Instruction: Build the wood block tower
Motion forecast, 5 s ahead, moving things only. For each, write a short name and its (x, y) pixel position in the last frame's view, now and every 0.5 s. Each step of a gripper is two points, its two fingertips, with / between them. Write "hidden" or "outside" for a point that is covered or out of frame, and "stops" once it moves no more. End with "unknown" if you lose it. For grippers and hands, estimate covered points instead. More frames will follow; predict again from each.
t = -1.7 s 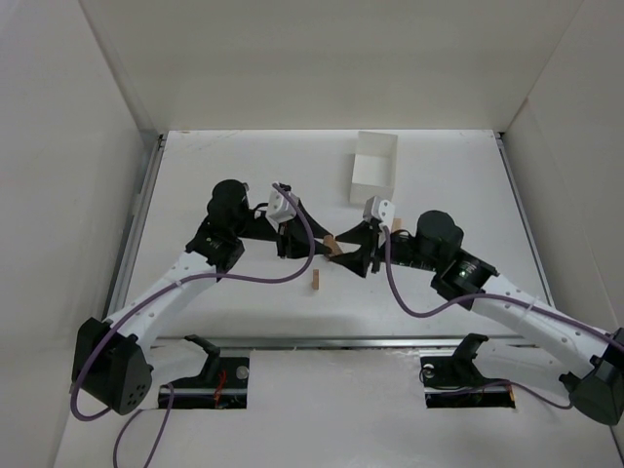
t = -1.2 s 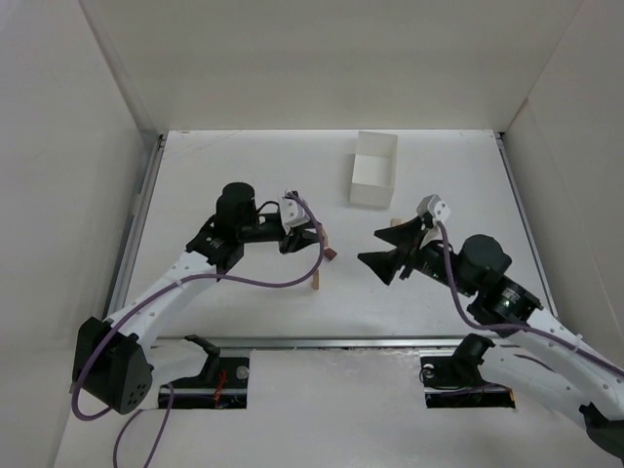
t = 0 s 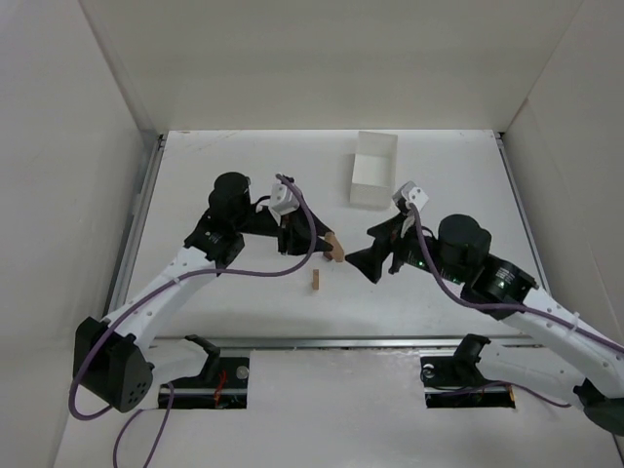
light wood block: (334, 247) (334, 245) (331, 236) (331, 232) (331, 229) (329, 233) (322, 230) stops
robot's left gripper: (334, 236)/(333, 245) (336, 237)/(333, 245) (335, 231)/(331, 250) (334, 230)/(332, 244) (335, 228)/(334, 236) (332, 232)/(333, 239) (323, 228)/(325, 235) stops
robot's right gripper: (344, 255)/(364, 231) (330, 261)/(336, 248) (326, 254)/(329, 245) (322, 247)/(325, 237) (324, 246)/(327, 237) (336, 257)/(348, 229) (321, 228)/(335, 223) (316, 226)/(331, 224) (310, 220)/(323, 218) (316, 225)/(325, 223) (316, 225)/(323, 224)

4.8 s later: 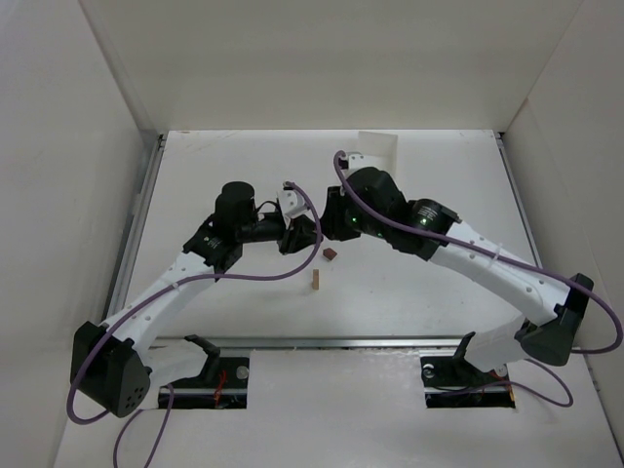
light wood block: (320, 234) hidden (332, 241) (347, 265) (341, 278) (337, 280) (334, 280) (330, 281) stops
robot's left gripper: (321, 229)/(323, 237) (318, 230)/(320, 238) (314, 222)/(323, 259) (308, 245)/(311, 284) (299, 245)/(305, 285) (298, 247)/(308, 285) stops
robot's right gripper: (318, 225)/(323, 224) (316, 224)/(318, 223) (327, 226)/(331, 225) (348, 254)/(352, 254) (342, 268)/(346, 268) (339, 271)/(344, 271) (335, 274)/(339, 274) (331, 272)/(335, 272) (328, 269)/(333, 269) (324, 270)/(335, 270) (309, 256)/(343, 261)

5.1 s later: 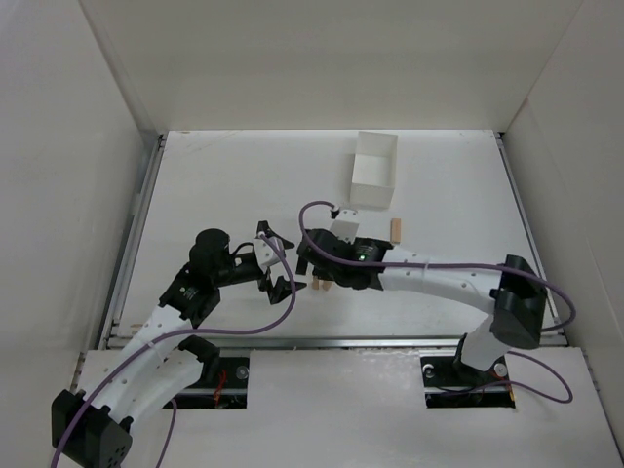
robot's right gripper: (303, 263)/(337, 267) (304, 270)/(338, 276) (307, 270)/(339, 274) (309, 270)/(336, 272) (309, 272)/(332, 273) (312, 270)/(330, 272) (313, 273)/(331, 274) (313, 277)/(333, 278) (316, 279)/(332, 279) stops

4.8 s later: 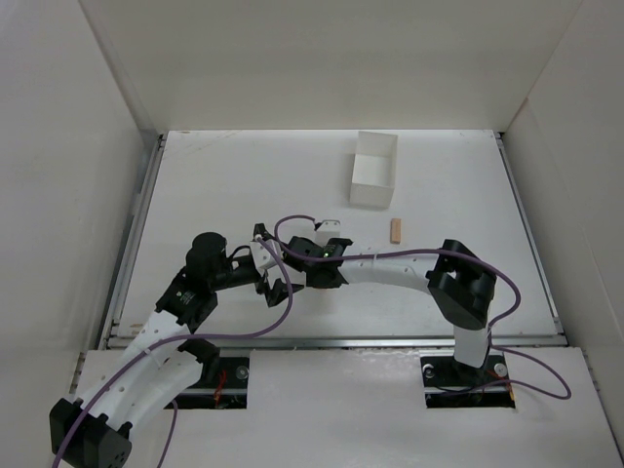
light wood block: (396, 230) hidden hidden hidden (396, 230) (392, 230) (379, 189) (309, 236) (297, 232) (292, 229) (288, 227)
robot's left gripper: (291, 247)/(304, 285) (291, 247)/(304, 285) (290, 247)/(303, 284) (278, 206)/(301, 239) (266, 202)/(293, 227) (268, 202)/(293, 228) (291, 218)/(302, 253) (300, 217)/(303, 256) (298, 219)/(302, 248) (300, 231)/(301, 240) (294, 228)/(298, 237)
robot's right gripper: (318, 278)/(329, 278) (312, 278)/(336, 278) (307, 267)/(338, 268) (371, 211)/(401, 218) (389, 229)/(409, 232) (393, 226)/(394, 226) (376, 181)/(382, 178) (302, 234)/(304, 227) (292, 231)/(294, 223) (286, 231)/(288, 223) (283, 228)/(300, 201)

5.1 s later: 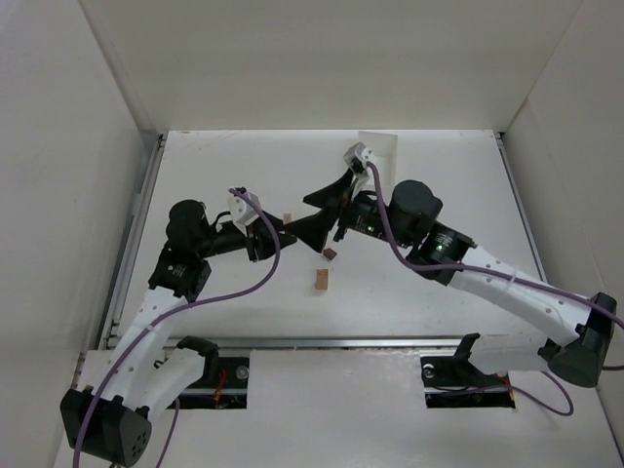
light wood block: (288, 227) (284, 230) hidden hidden hidden (288, 235) (334, 246) (350, 276) (339, 277) (336, 279) (334, 280)
robot's left gripper: (293, 227)/(296, 236) (284, 225)/(288, 234) (283, 227)/(287, 236) (283, 227)/(287, 236) (281, 227)/(285, 236) (277, 216)/(294, 251) (277, 225)/(292, 263) (275, 229)/(292, 265) stops
robot's right gripper: (284, 224)/(302, 199) (278, 219)/(307, 209) (271, 228)/(303, 218) (275, 219)/(288, 215) (277, 221)/(282, 219) (286, 227)/(291, 225) (339, 239)/(343, 239) (348, 265)/(352, 265) (339, 266)/(343, 266) (335, 267)/(340, 267) (332, 271)/(337, 271)

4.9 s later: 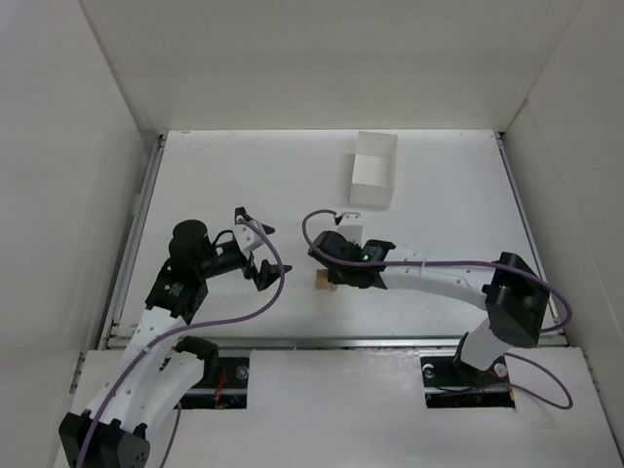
robot's right gripper: (335, 271)/(339, 271) (333, 272)/(337, 272) (333, 272)/(337, 272) (331, 273)/(338, 273) (332, 272)/(341, 272) (318, 271)/(352, 270) (315, 280)/(348, 279) (313, 278)/(340, 277) (319, 276)/(336, 275) (315, 276)/(340, 274) (312, 262)/(343, 247)

